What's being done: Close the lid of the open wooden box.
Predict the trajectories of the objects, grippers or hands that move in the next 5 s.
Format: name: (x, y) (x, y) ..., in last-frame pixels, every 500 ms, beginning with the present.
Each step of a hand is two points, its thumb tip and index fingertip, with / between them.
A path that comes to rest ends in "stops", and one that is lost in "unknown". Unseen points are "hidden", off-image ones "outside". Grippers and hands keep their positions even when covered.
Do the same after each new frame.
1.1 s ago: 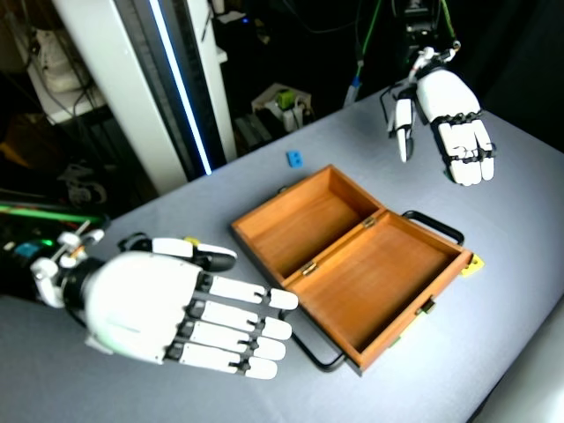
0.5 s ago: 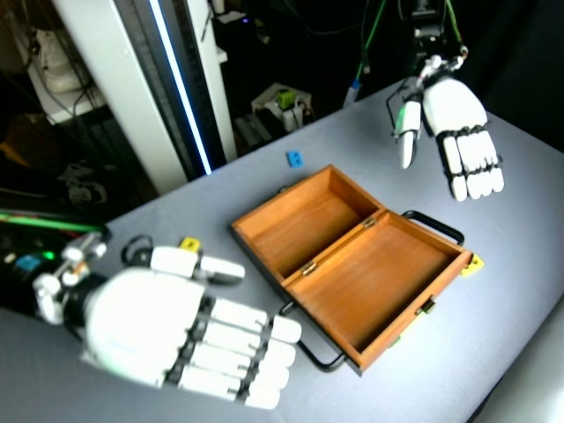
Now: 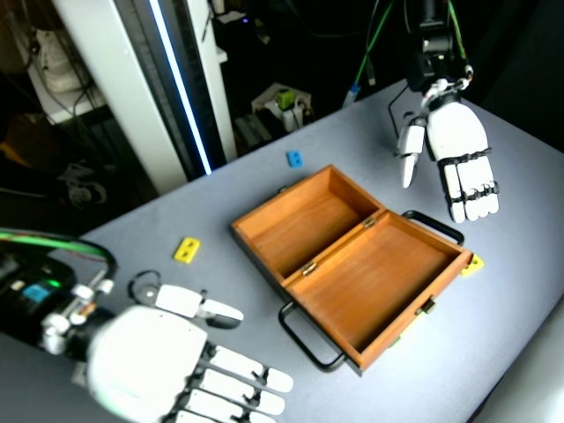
wooden box lid: (376, 282) (376, 282) (376, 282) (377, 281) (373, 266) (358, 236) (339, 213) (324, 202) (316, 197) stops
left robot hand: (241, 319)/(292, 384) (260, 314)/(309, 368) (267, 310)/(314, 363) (268, 307)/(316, 361) (271, 299)/(318, 351) (274, 281)/(324, 328) (266, 260)/(324, 303) (252, 242)/(314, 279) (241, 231)/(308, 261) (231, 230)/(301, 252) (229, 231)/(301, 253)
right robot hand: (405, 187)/(459, 221) (391, 194)/(451, 234) (391, 201)/(450, 241) (391, 203)/(448, 240) (390, 196)/(448, 234) (390, 180)/(447, 225) (386, 162)/(436, 212) (381, 151)/(428, 200) (374, 143)/(416, 196) (368, 145)/(408, 189) (368, 145)/(411, 182)

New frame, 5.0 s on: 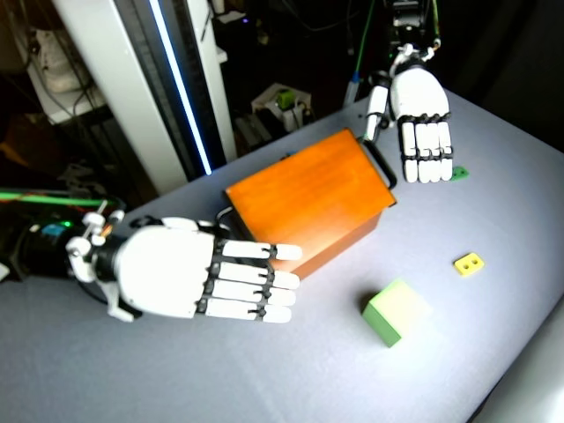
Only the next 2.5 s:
left robot hand: (229, 231)/(301, 253) (226, 230)/(297, 252) (224, 228)/(293, 250) (217, 229)/(285, 250) (211, 214)/(277, 229) (214, 146)/(264, 137)
right robot hand: (368, 145)/(411, 182) (367, 146)/(409, 182) (366, 147)/(408, 182) (366, 148)/(408, 181) (373, 133)/(426, 158) (393, 81)/(482, 72)

